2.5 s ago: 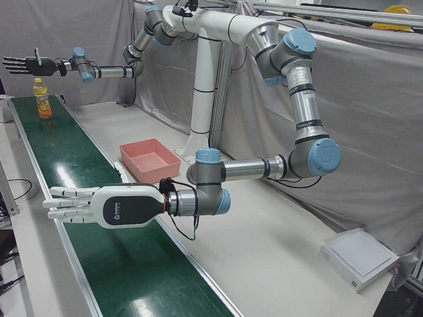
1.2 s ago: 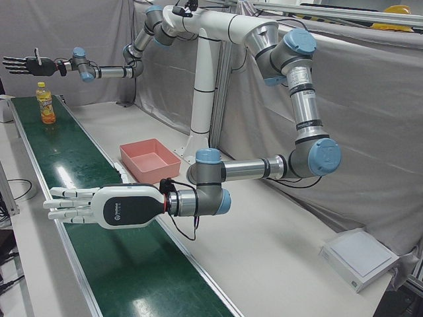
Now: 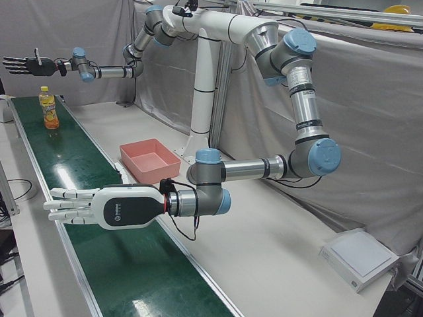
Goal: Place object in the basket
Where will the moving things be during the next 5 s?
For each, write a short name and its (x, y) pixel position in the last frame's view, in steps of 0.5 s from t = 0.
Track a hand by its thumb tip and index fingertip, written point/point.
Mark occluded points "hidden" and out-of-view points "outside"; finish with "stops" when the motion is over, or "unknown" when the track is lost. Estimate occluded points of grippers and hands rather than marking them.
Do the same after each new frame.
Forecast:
orange drink bottle with yellow cap: (48, 108) (50, 111) (52, 113) (53, 115) (55, 117) (56, 119) (58, 122) (60, 124) (61, 127) (63, 130) (65, 133)

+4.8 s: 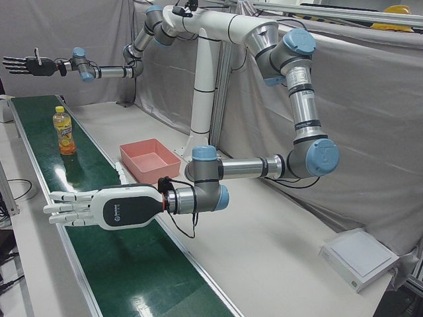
orange drink bottle with yellow cap: (64, 131) (66, 134) (68, 137) (70, 140) (72, 144) (75, 148) (77, 151) (79, 155) (82, 158) (84, 161) (87, 166)
right robot hand, white: (118, 163)/(50, 195) (117, 163)/(50, 195) (117, 163)/(50, 195) (116, 162)/(49, 192) (110, 155)/(43, 183) (100, 144)/(35, 169) (97, 143)/(28, 165) (100, 147)/(31, 168) (107, 153)/(40, 176) (114, 159)/(49, 185) (114, 156)/(49, 181)

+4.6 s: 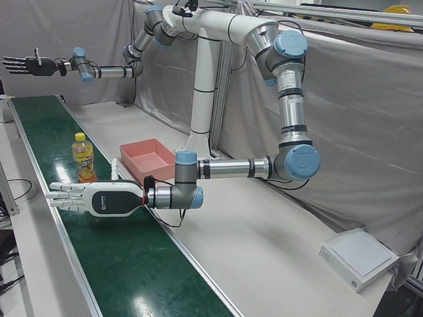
orange drink bottle with yellow cap: (84, 162) (87, 167) (91, 172) (94, 176) (95, 179) (99, 173) (108, 147) (116, 137) (125, 130) (134, 122) (135, 133)
right robot hand, white: (115, 159)/(50, 186) (114, 156)/(49, 181) (112, 152)/(47, 176) (110, 151)/(50, 171) (108, 156)/(64, 168) (108, 152)/(77, 158) (115, 128)/(85, 133) (123, 120)/(91, 125) (131, 115)/(97, 120) (140, 110)/(103, 115) (143, 108)/(106, 112)

